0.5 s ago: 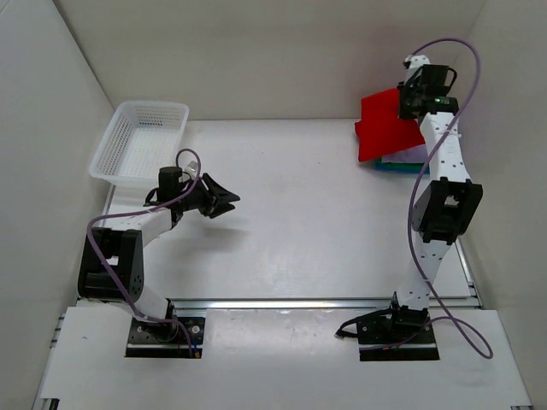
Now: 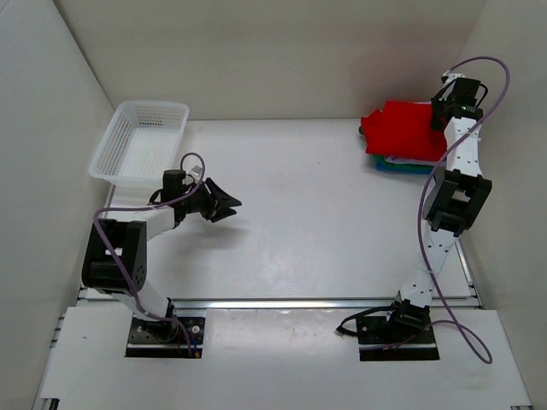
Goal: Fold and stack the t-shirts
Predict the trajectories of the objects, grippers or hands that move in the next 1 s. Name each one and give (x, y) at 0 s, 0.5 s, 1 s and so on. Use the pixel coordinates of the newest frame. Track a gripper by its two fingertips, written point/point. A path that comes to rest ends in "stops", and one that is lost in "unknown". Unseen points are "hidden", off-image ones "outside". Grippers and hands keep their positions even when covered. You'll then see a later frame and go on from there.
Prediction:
robot's right gripper: (435, 124)/(436, 124) (435, 108)/(456, 107) (384, 141)/(416, 136)

